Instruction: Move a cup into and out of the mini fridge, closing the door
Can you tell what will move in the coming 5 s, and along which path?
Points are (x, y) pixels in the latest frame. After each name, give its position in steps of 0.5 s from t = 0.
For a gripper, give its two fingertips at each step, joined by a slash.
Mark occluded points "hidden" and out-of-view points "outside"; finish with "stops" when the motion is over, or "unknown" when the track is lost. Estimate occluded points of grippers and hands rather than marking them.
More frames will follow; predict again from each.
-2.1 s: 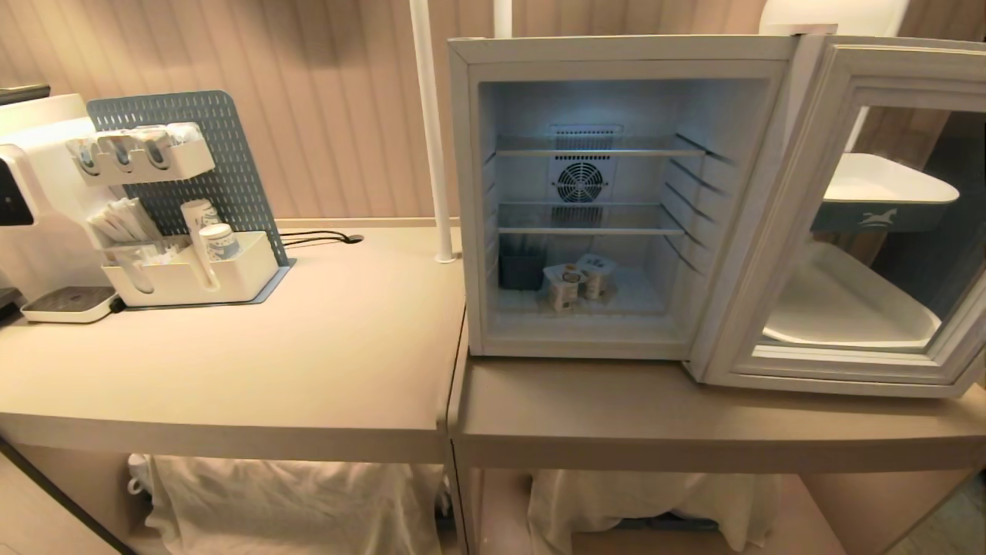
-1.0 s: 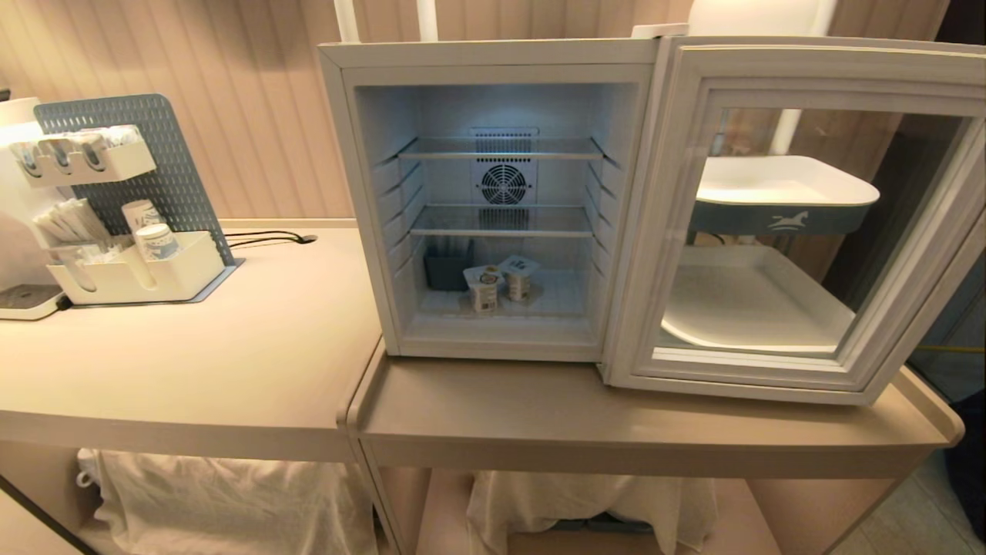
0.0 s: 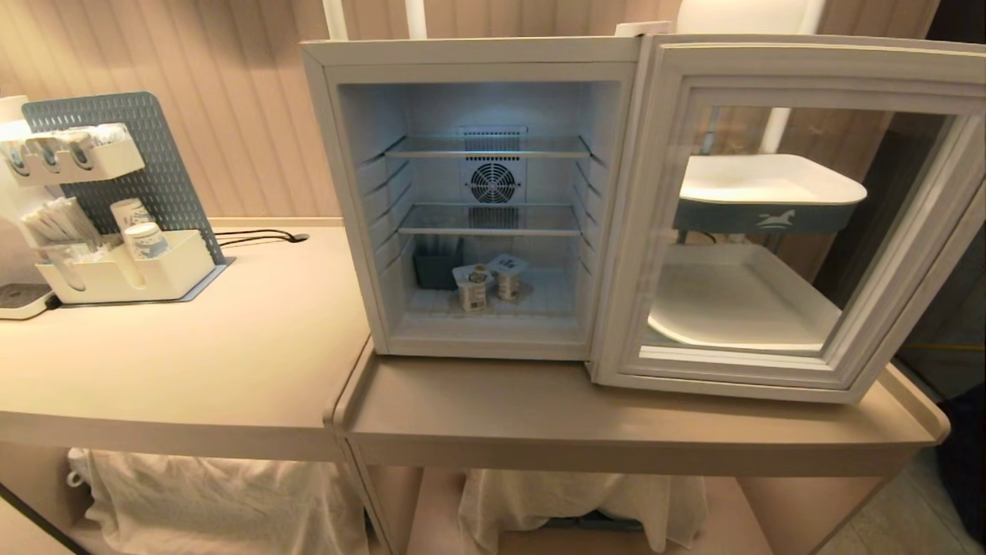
mini fridge door with glass window: (783, 219) (762, 219) (758, 219) (758, 219) (758, 219) (758, 219) (758, 219) (760, 220) (767, 224) (782, 245) (792, 276)
robot's right gripper: outside outside outside outside (927, 193)/(928, 194) (964, 183)/(963, 184) (933, 201)/(932, 202) (871, 227)/(871, 227) (868, 233)/(867, 234) (910, 226)/(909, 228) (957, 246)/(955, 247)

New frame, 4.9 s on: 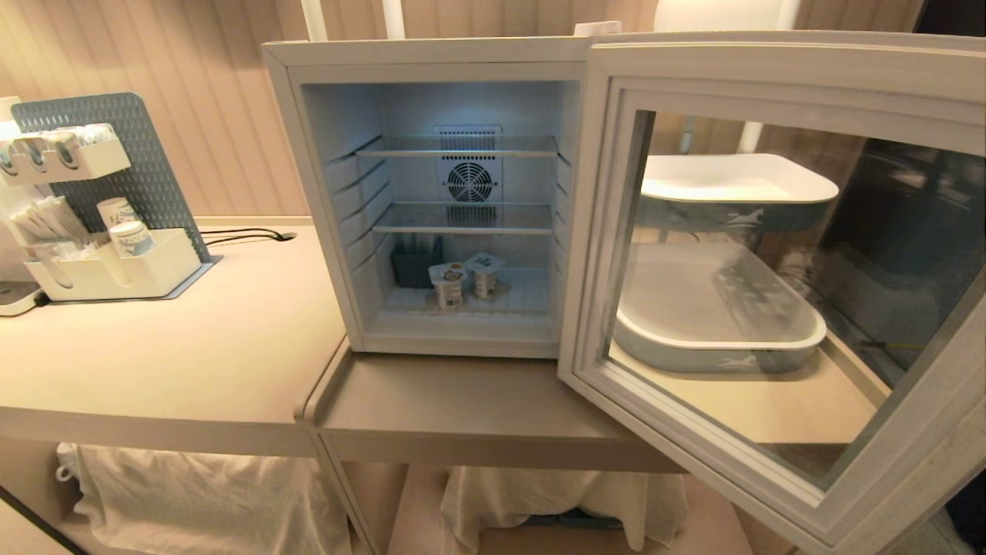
mini fridge door with glass window: (798, 268) (776, 299) (643, 288) (501, 275) (395, 265) (386, 262) (411, 231) (430, 211) stops
robot's right gripper: (942, 232)/(941, 233) outside outside (726, 291)/(725, 291) (512, 302)/(514, 302) (479, 295)/(481, 295) (457, 271)/(459, 272) (445, 293)/(447, 293) (461, 306)/(462, 306) (605, 246)/(607, 247) outside

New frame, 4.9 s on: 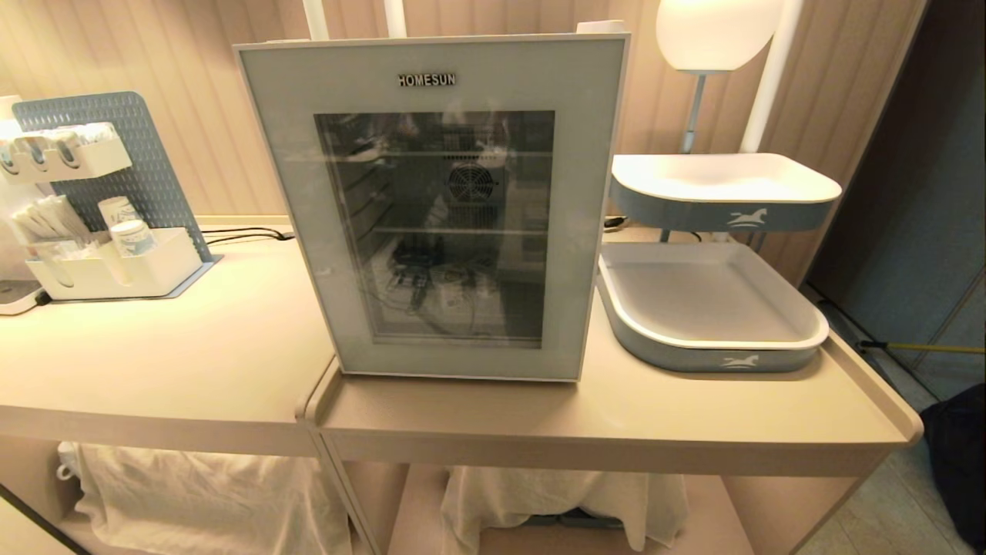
mini fridge door with glass window: (436, 207) (436, 207) (436, 207) (436, 207) (436, 207) (432, 208) (488, 207) (575, 207) stops

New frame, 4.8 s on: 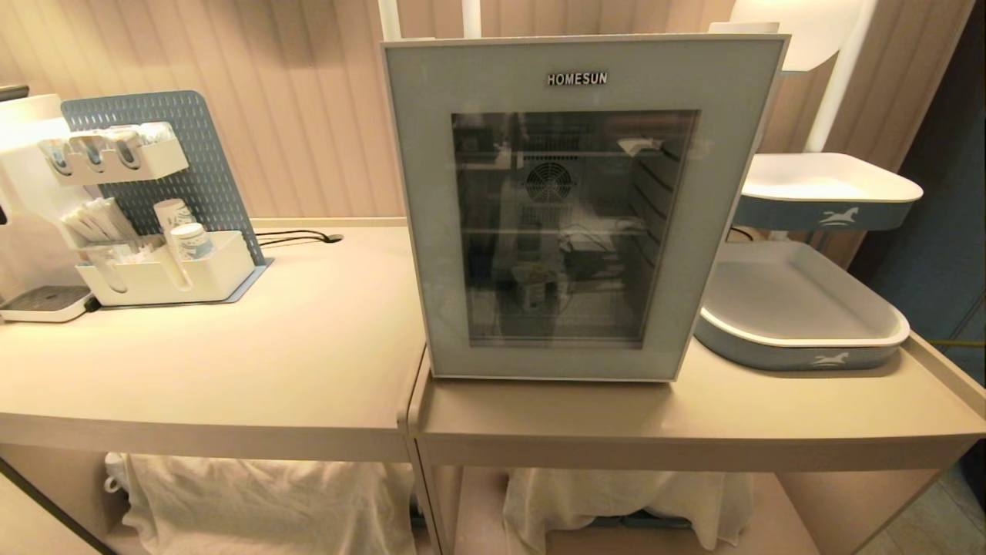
mini fridge door with glass window: (579, 207) (579, 207) (579, 207) (579, 207) (579, 207) (579, 207) (579, 207) (579, 211) (585, 231) (761, 291) (849, 293)
robot's left gripper: outside outside (182, 178)/(191, 174) (282, 224)/(275, 221) (377, 243)/(370, 258) (409, 254)/(407, 268) (421, 257)/(420, 273) (422, 267)/(420, 284) (431, 290)/(412, 324) (431, 382)/outside (118, 301)/(100, 314)

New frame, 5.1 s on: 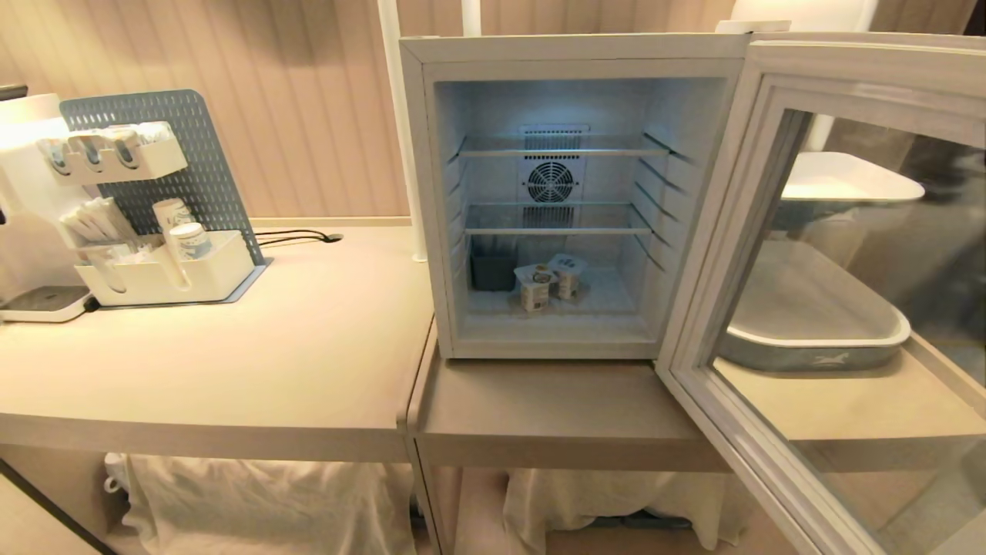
mini fridge door with glass window: (863, 288) (862, 291) (861, 294) (859, 296) (853, 292) (840, 286) (811, 263) (812, 246) (835, 237) (865, 233) (908, 243)

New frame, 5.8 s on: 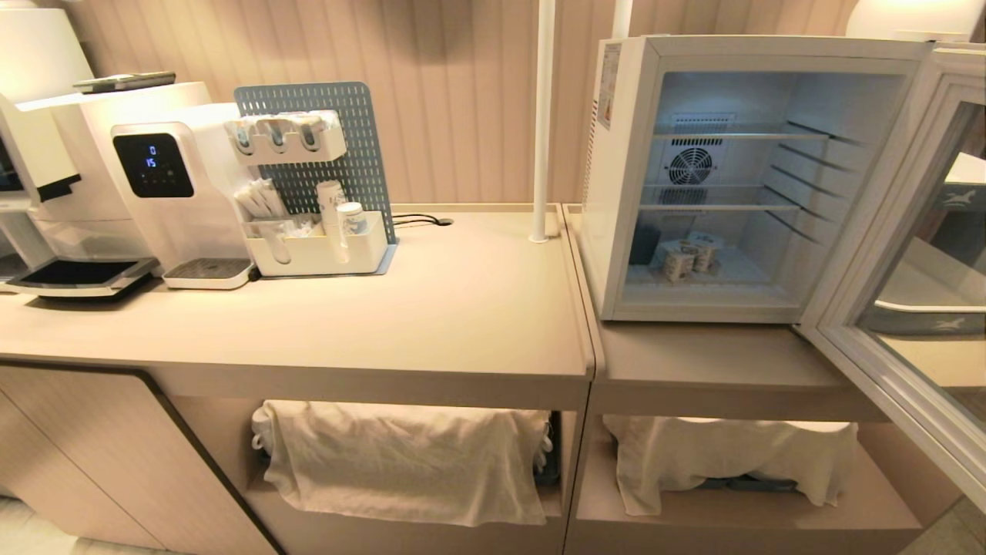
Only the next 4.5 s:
robot's right gripper: outside outside outside outside (847, 313)/(849, 312) (709, 323)/(726, 320) (658, 315)/(697, 310) (650, 299)/(697, 296) stops

